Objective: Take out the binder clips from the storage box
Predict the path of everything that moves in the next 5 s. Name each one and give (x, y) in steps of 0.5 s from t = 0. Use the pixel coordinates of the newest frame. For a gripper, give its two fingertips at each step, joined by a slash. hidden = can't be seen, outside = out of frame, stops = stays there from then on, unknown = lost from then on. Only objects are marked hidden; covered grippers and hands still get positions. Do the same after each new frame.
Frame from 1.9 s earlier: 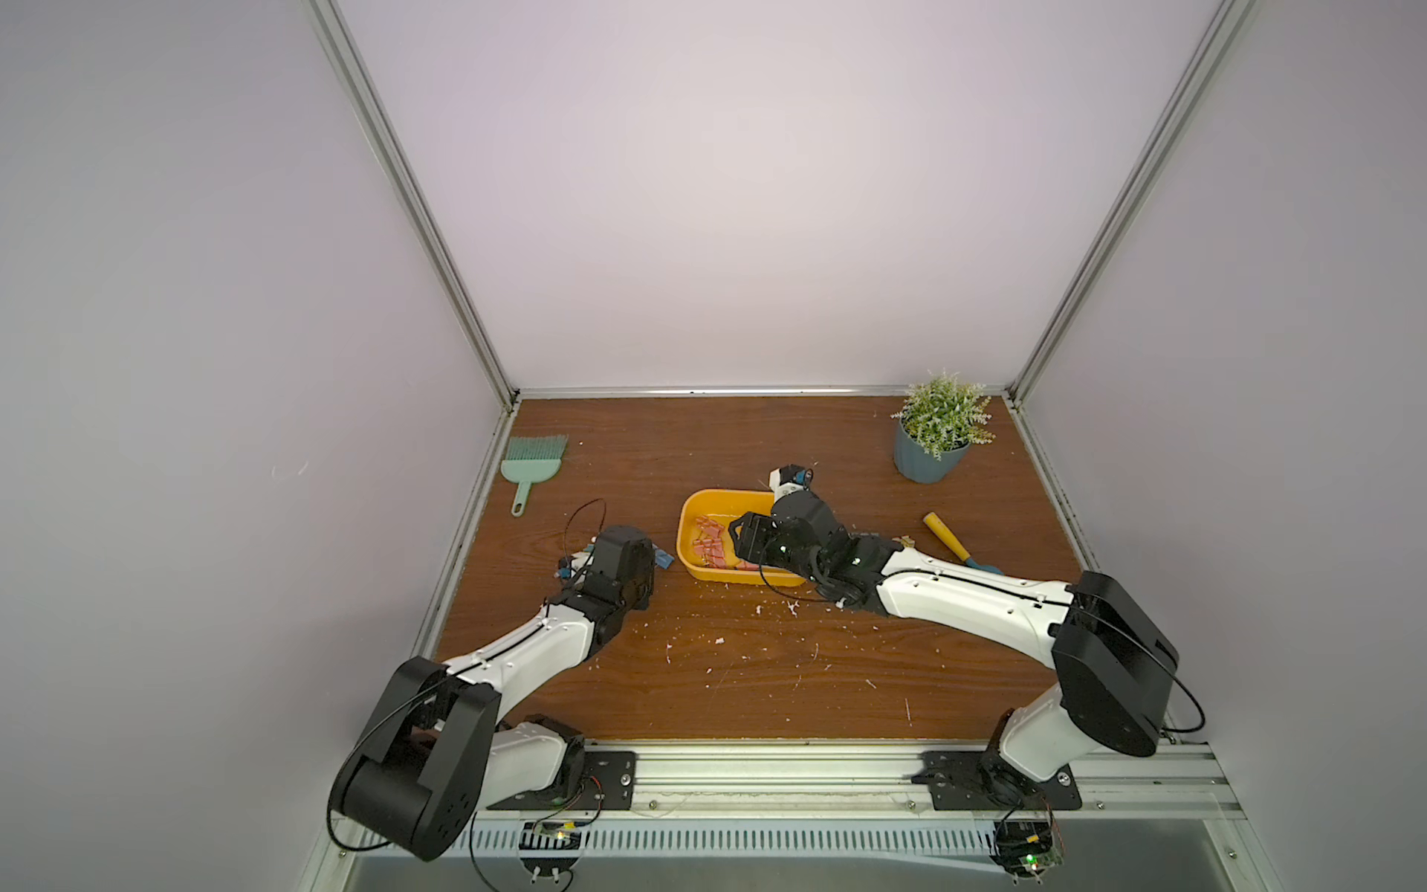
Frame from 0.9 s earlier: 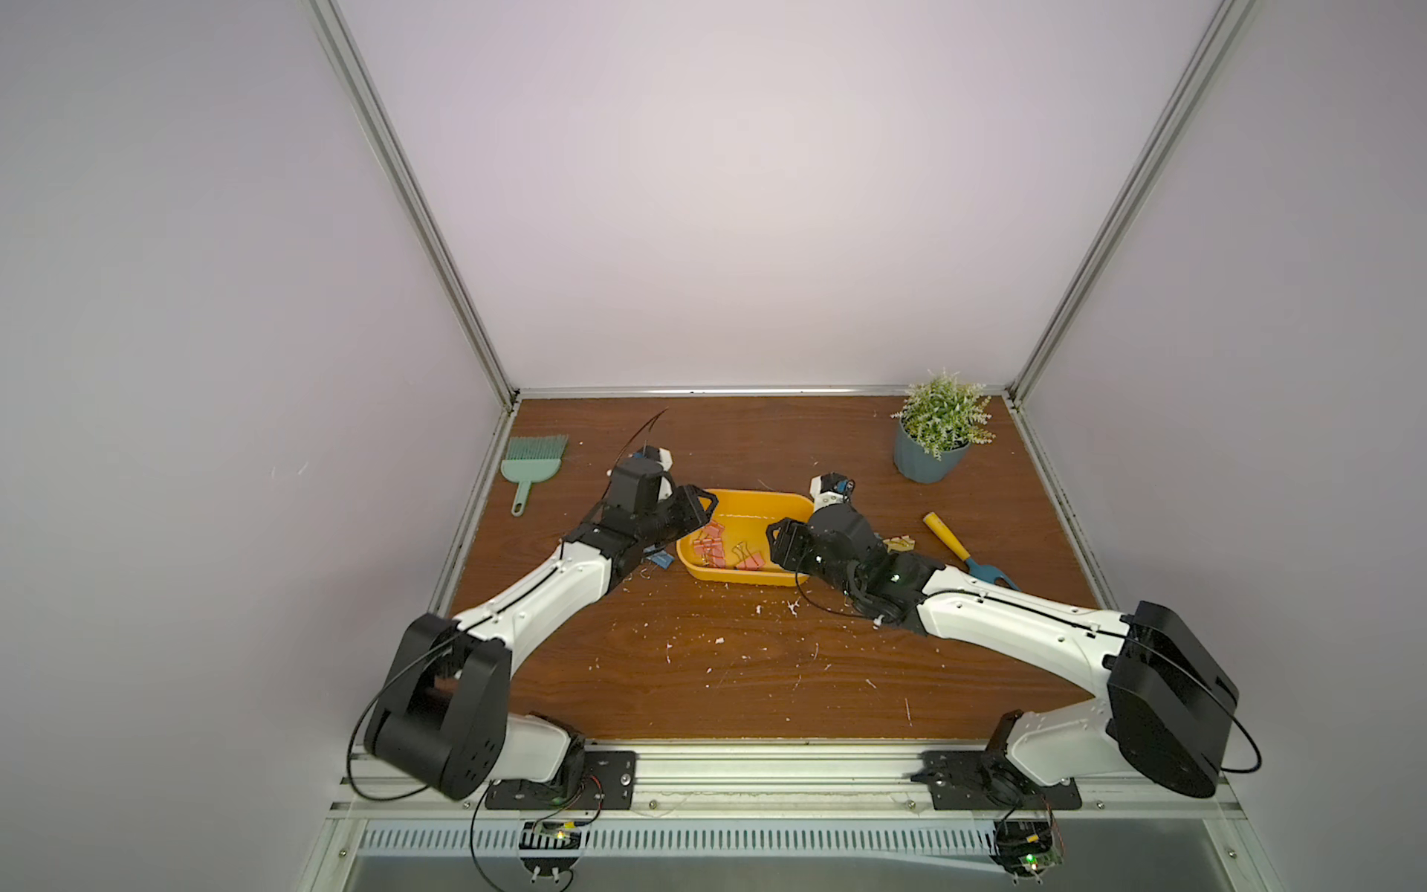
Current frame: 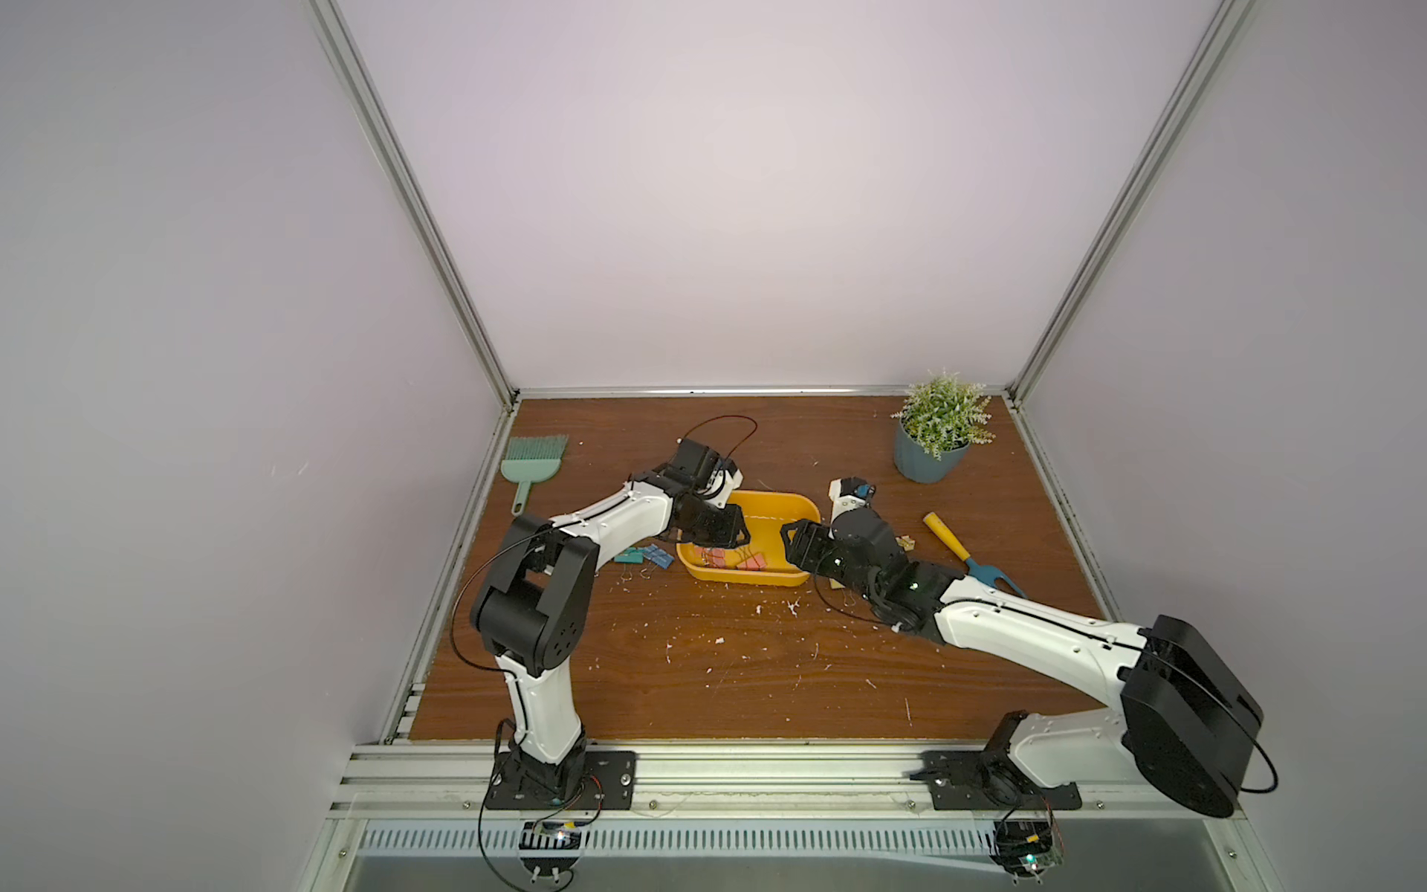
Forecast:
pink binder clip: (749, 560) (751, 557) (764, 543) (758, 531) (677, 532) hidden (593, 602) stops
left gripper: (734, 531)/(745, 542) (738, 542)/(747, 549) (753, 525)/(761, 531) (748, 513)/(755, 521) (664, 527)/(673, 541) (615, 560)/(621, 575) (595, 586)/(598, 601) (595, 589)/(598, 605) (598, 560)/(596, 590) (633, 508)/(647, 538) (676, 504)/(688, 531)
right gripper: (783, 526)/(789, 557) (778, 531)/(785, 560) (781, 527)/(787, 557) (777, 524)/(785, 556) (751, 522)/(763, 559) (698, 547)/(714, 580) (662, 572)/(681, 600) (661, 578)/(680, 604) (684, 563)/(701, 594) (728, 544)/(741, 580) (748, 537)/(759, 575)

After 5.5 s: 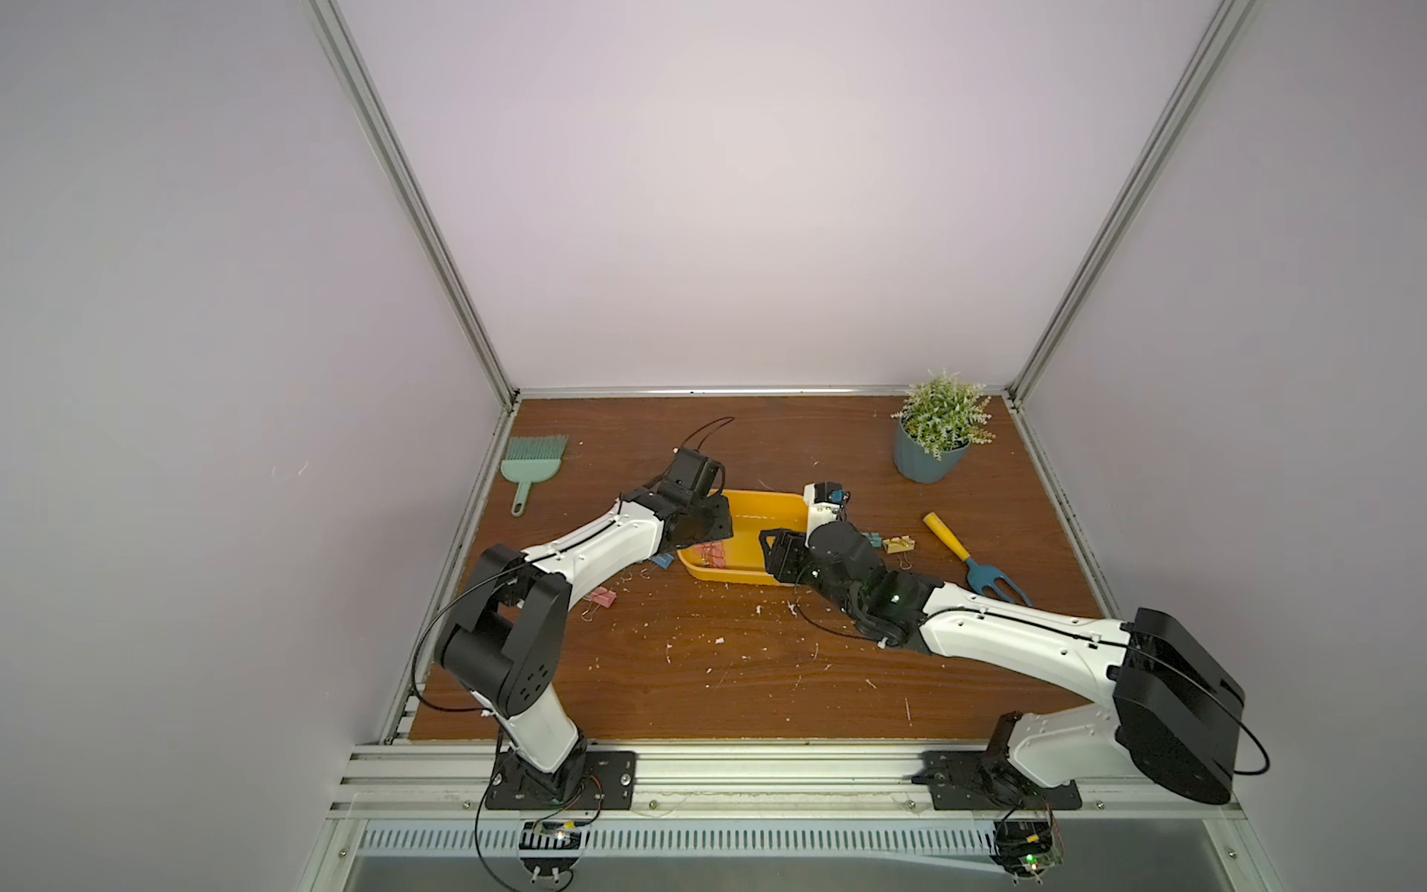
pink binder clip: hidden (711, 533) (711, 533) (720, 531) (728, 529) (748, 522) (770, 514) (742, 504) (701, 536) (660, 579) (637, 602)
left gripper: (718, 513)/(722, 537) (711, 520)/(720, 531) (716, 524)/(722, 533) (722, 521)/(728, 529) (729, 518)/(734, 526) (741, 512)/(746, 519) (757, 507)/(762, 514) (728, 501)/(733, 509) (687, 534)/(693, 544) (646, 577)/(652, 588) (624, 598)/(630, 611)
right gripper: (760, 533)/(771, 571) (763, 533)/(771, 571) (765, 535)/(774, 571) (766, 535)/(775, 572) (767, 535)/(776, 573) (767, 535)/(776, 573) (769, 535)/(776, 573) (776, 533)/(785, 573) (746, 549)/(760, 586) (706, 569)/(725, 602) (677, 584)/(699, 613)

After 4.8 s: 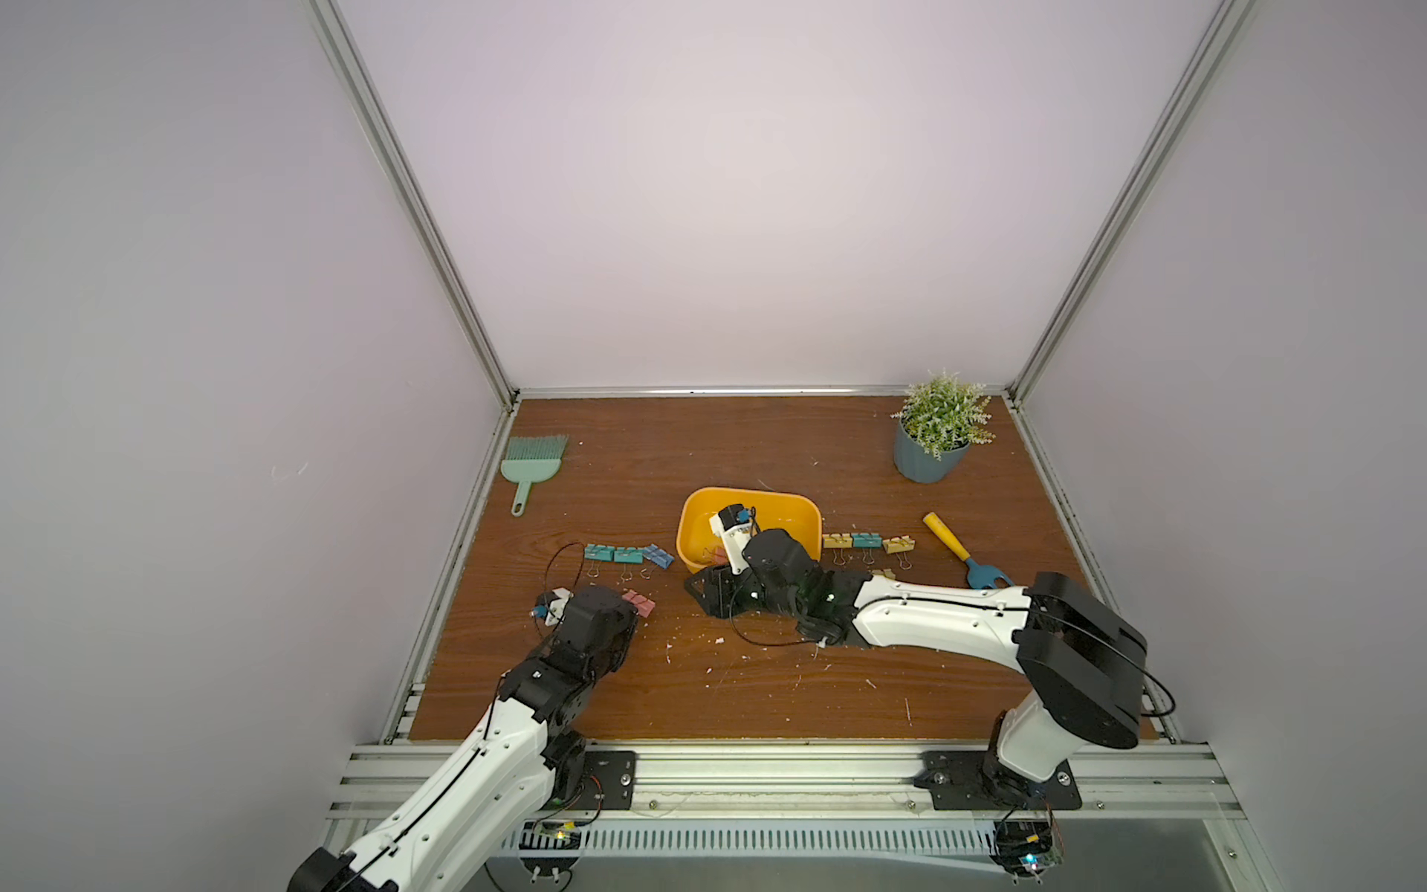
left gripper: (624, 600)/(631, 611) (623, 595)/(629, 612) (631, 570)/(639, 596) (679, 494)/(695, 529) (733, 495)/(742, 529) (747, 503)/(753, 529) (738, 517)/(742, 533) (740, 524)/(747, 529) (742, 514)/(748, 521) (726, 511)/(730, 520) (693, 536)/(698, 545)
right gripper: (685, 580)/(707, 611) (682, 584)/(702, 613) (700, 577)/(717, 608) (750, 542)/(764, 584) (771, 530)/(779, 566) (765, 541)/(775, 572) (760, 549)/(771, 578) (760, 549)/(771, 578) (765, 544)/(777, 575) (779, 529)/(793, 569) (766, 541)/(777, 579)

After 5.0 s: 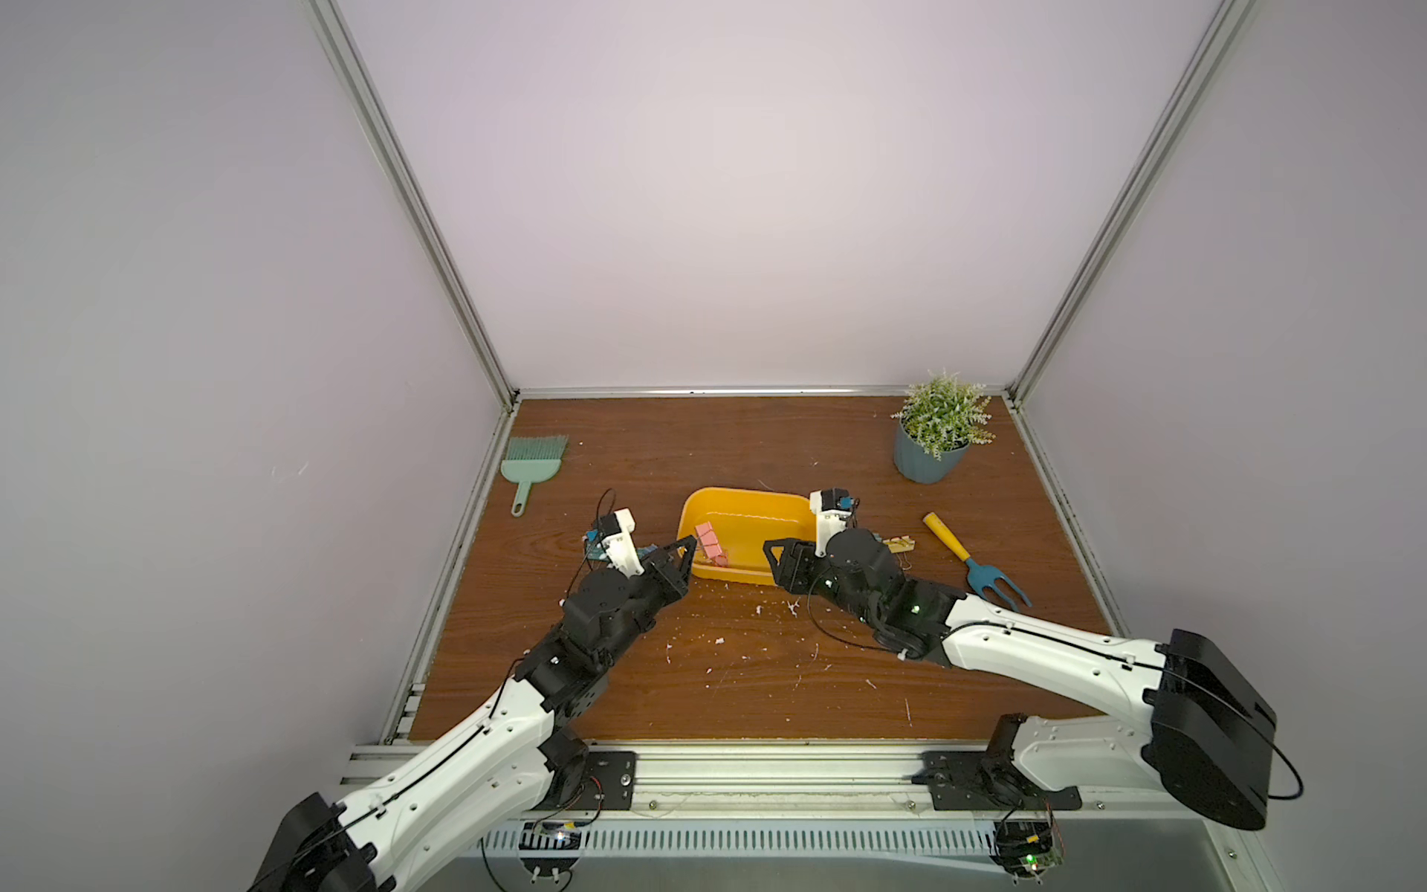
pink binder clip: (709, 540) (687, 560) (680, 595) (678, 602) stops
left gripper: (691, 537)/(696, 546) (669, 560)/(673, 569) (664, 595)/(669, 604) (660, 595)/(664, 607) (656, 595)/(658, 611) (646, 562)/(653, 592) (641, 554)/(652, 585) (640, 555)/(651, 586) (644, 551)/(654, 584) (663, 543)/(670, 576) (687, 533)/(692, 567)
right gripper: (765, 542)/(776, 580) (757, 544)/(769, 581) (758, 544)/(769, 580) (747, 542)/(757, 577) (735, 540)/(744, 574) (701, 541)/(715, 560) (695, 555)/(716, 556) (708, 558)/(726, 553) (727, 557)/(742, 551) (756, 553)/(771, 549) (793, 575)/(808, 578)

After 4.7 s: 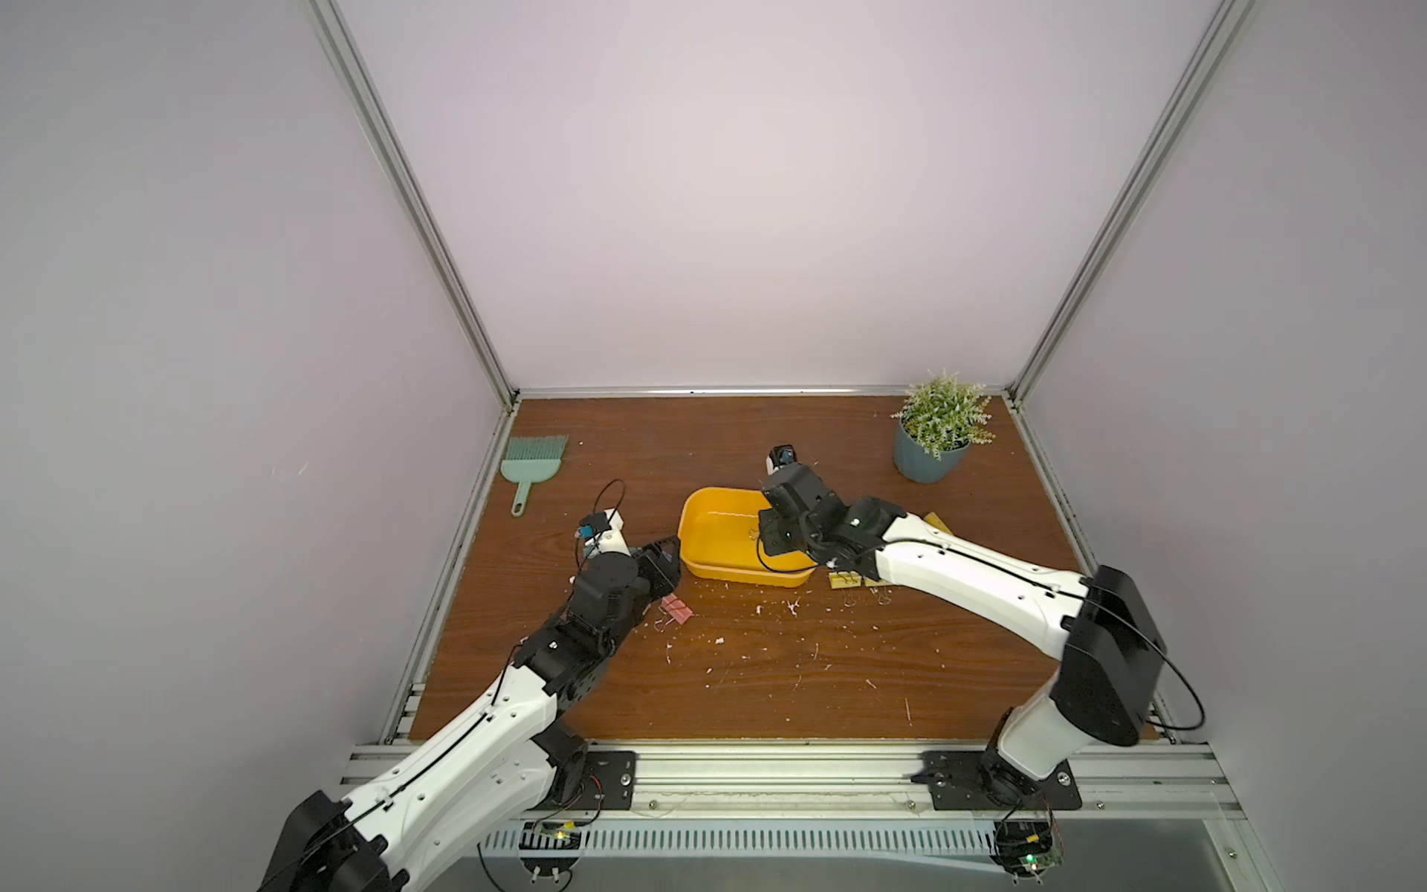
left gripper: (671, 540)/(678, 573) (695, 530)/(699, 564) (719, 520)/(721, 556) (716, 522)/(716, 559) (712, 517)/(712, 556) (622, 508)/(676, 515) (548, 516)/(632, 505) (535, 532)/(615, 525) stops
right gripper: (767, 551)/(783, 549) (806, 588)/(820, 593) (845, 624)/(858, 637) (835, 637)/(852, 644) (834, 602)/(855, 631) (897, 548)/(957, 568) (933, 528)/(1014, 534) stops

